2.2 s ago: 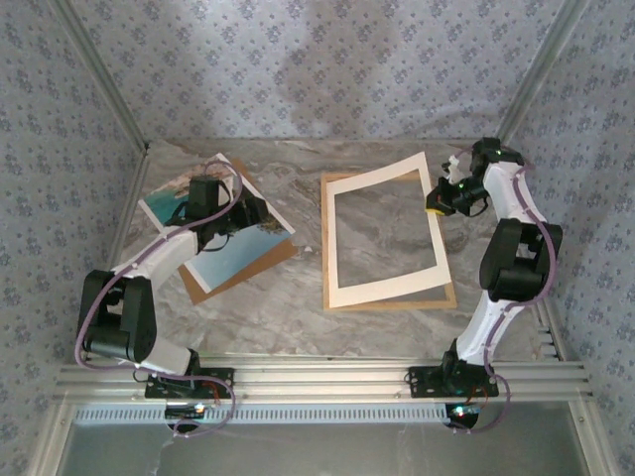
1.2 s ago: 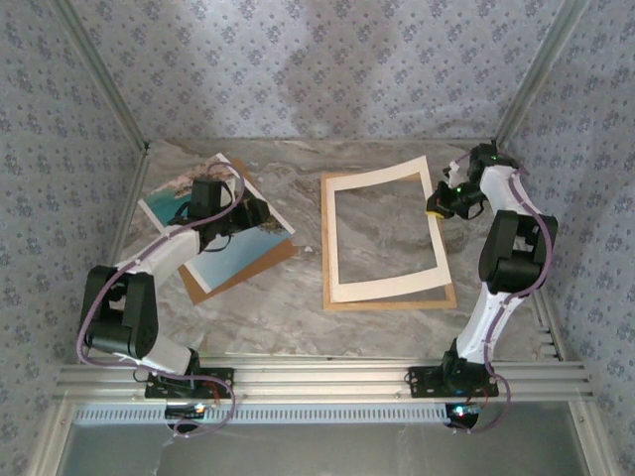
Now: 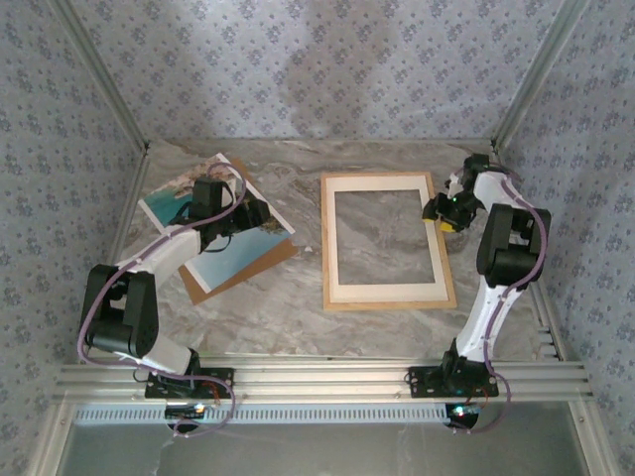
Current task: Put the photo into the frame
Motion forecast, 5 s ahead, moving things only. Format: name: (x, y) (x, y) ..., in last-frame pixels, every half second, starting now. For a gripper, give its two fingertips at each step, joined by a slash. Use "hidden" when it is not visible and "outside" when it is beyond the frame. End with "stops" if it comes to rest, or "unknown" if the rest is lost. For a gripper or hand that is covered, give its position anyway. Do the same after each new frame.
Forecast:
seaside photo: (215, 217) (215, 217) (215, 217) (215, 217) (215, 217) (215, 217) (218, 223) (223, 234) (223, 234) (229, 228) (232, 222)
robot's left gripper: (248, 219)/(267, 212) (245, 219)/(265, 212) (244, 221)/(265, 214) (244, 221)/(265, 214) (244, 221)/(264, 214) (222, 229)/(242, 219) (245, 235)/(266, 227) (234, 254)/(255, 246) (173, 249)/(193, 230) (181, 250)/(200, 232) (191, 245)/(210, 228)
robot's right gripper: (425, 220)/(440, 227) (410, 203)/(428, 207) (406, 184)/(423, 188) (405, 189)/(421, 193) (405, 192)/(422, 197) (362, 198)/(383, 198) (331, 214)/(351, 213) (309, 219)/(328, 217) (272, 220)/(291, 219) (265, 223)/(282, 223) (264, 222)/(283, 224)

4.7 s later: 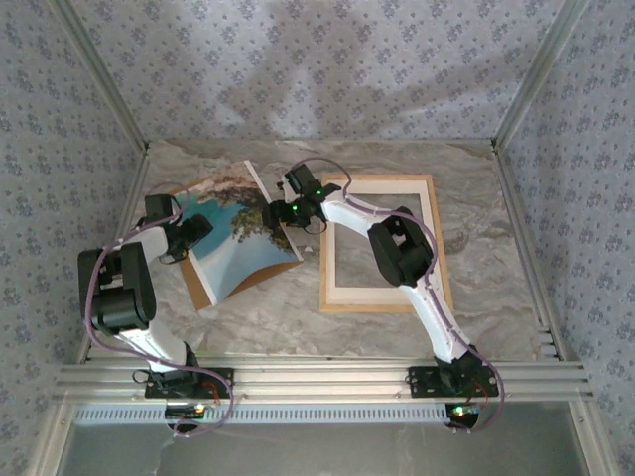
seaside photo: (232, 224) (231, 220) (235, 221) (239, 222) (247, 222) (320, 190) (410, 167) (414, 212) (411, 239) (400, 239) (396, 239)
robot's left gripper: (188, 246)/(207, 229) (192, 245)/(210, 228) (193, 243)/(211, 226) (194, 242)/(212, 225) (194, 242)/(212, 225) (199, 227)/(216, 210) (207, 225)/(224, 209) (207, 228)/(225, 211) stops
robot's right gripper: (265, 223)/(282, 224) (262, 222)/(279, 226) (256, 212)/(272, 220) (258, 206)/(271, 214) (277, 213)/(279, 214) (335, 178)/(336, 178) (460, 159)/(461, 159) (394, 228)/(395, 227) (367, 239)/(368, 239) (357, 239)/(358, 239) (354, 241)/(354, 241)

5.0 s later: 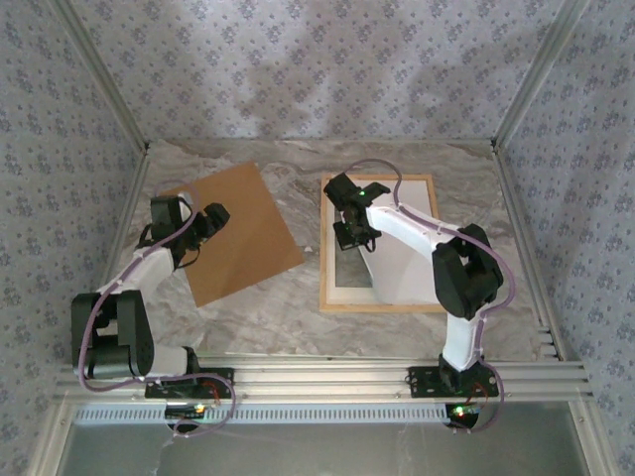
seaside photo: (396, 239) (394, 239) (392, 239) (385, 238) stops
brown backing board: (228, 228) (228, 228) (228, 228) (228, 228) (228, 228) (228, 228) (228, 228) (232, 230) (239, 230) (247, 228) (255, 226)
robot's left gripper: (208, 230)/(225, 214) (208, 230)/(225, 214) (209, 232)/(226, 215) (209, 232)/(226, 216) (206, 233)/(224, 217) (176, 252)/(192, 231) (173, 250)/(190, 230) (177, 248)/(193, 229) (186, 241)/(200, 222) (190, 237)/(203, 219) (202, 237)/(215, 220)
robot's right gripper: (354, 241)/(354, 241) (353, 239)/(353, 239) (348, 240)/(356, 238) (332, 244)/(354, 240) (293, 227)/(314, 223) (274, 211)/(296, 209) (267, 221)/(288, 220) (267, 228)/(285, 228) (277, 232)/(294, 238) (280, 226)/(298, 235) (275, 217)/(285, 222)

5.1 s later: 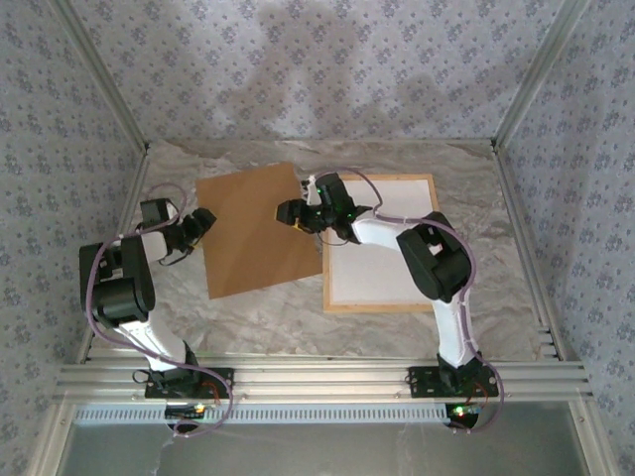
brown backing board: (255, 226) (255, 226) (255, 226) (256, 226) (256, 227) (255, 222) (252, 215) (251, 213) (250, 211) (253, 212) (259, 213)
robot's left gripper: (202, 237)/(215, 220) (200, 239)/(214, 221) (200, 240)/(217, 223) (203, 240)/(221, 224) (203, 240)/(221, 224) (203, 240)/(221, 224) (204, 240)/(221, 224) (204, 240)/(221, 224) (204, 240)/(221, 224) (208, 237)/(223, 221) (219, 236)/(235, 221)
robot's right gripper: (275, 216)/(287, 221) (290, 211)/(308, 212) (292, 215)/(310, 215) (290, 217)/(308, 218) (296, 217)/(307, 219) (297, 208)/(305, 210) (285, 181)/(290, 185) (293, 186)/(298, 191) (290, 184)/(295, 188) (289, 193)/(294, 196) (301, 197)/(306, 201)

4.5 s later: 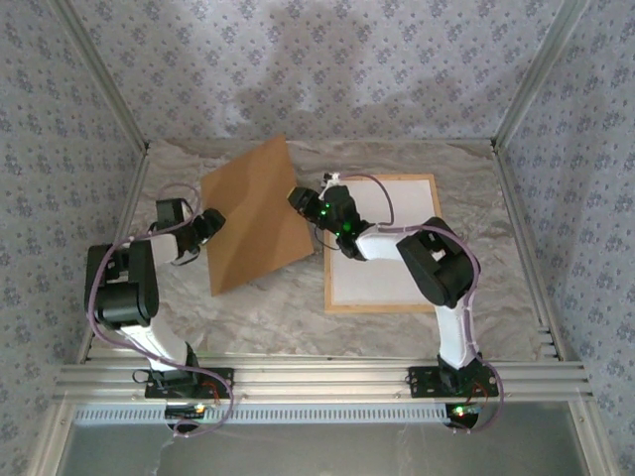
wooden picture frame: (385, 238) (385, 238) (385, 238) (385, 238) (385, 238) (385, 238) (384, 238) (383, 237) (382, 237) (368, 244) (348, 248)
seaside photo: (385, 238) (385, 238) (385, 238) (385, 238) (385, 238) (385, 238) (384, 238) (383, 237) (382, 237) (368, 244) (348, 248)
brown backing board: (253, 212) (259, 213) (266, 213) (288, 210) (360, 200) (376, 215) (382, 221) (380, 220) (378, 219) (366, 229) (347, 238)
robot's left gripper: (208, 237)/(223, 220) (219, 236)/(235, 221) (219, 236)/(236, 221) (220, 233)/(237, 218) (214, 227)/(232, 212) (223, 230)/(240, 216) (224, 231)/(241, 217) (225, 233)/(241, 218) stops
robot's right gripper: (289, 193)/(294, 197) (301, 198)/(306, 201) (304, 199)/(306, 201) (320, 196)/(320, 196) (411, 195)/(411, 196) (426, 207)/(426, 207) (424, 204)/(425, 205) (423, 202)/(423, 202) (421, 209)/(421, 209) (413, 222)/(413, 222) (393, 231)/(396, 233)

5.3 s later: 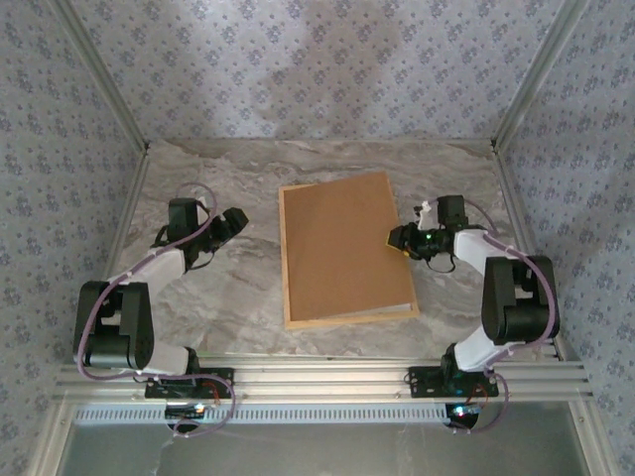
wooden picture frame: (340, 249) (339, 249) (339, 249) (339, 248) (337, 247) (337, 247) (337, 247) (337, 247) (337, 247) (327, 250) (323, 251)
brown backing board: (341, 244) (339, 247) (339, 248) (339, 247) (337, 245) (337, 247) (337, 247) (337, 247) (337, 247) (327, 250) (323, 251)
robot's left gripper: (229, 233)/(246, 219) (230, 235)/(246, 221) (231, 237)/(247, 222) (231, 238)/(248, 223) (231, 238)/(248, 223) (232, 239)/(248, 224) (240, 241)/(257, 227) (265, 224)/(285, 214) (278, 221)/(298, 212) (271, 213)/(291, 204) (270, 214)/(290, 205)
robot's right gripper: (386, 242)/(393, 247) (385, 246)/(395, 251) (385, 248)/(396, 253) (384, 246)/(395, 251) (385, 242)/(396, 247) (385, 245)/(397, 249) (387, 232)/(407, 237) (380, 220)/(404, 227) (376, 230)/(398, 239) (364, 246)/(385, 255) (372, 221)/(394, 228)

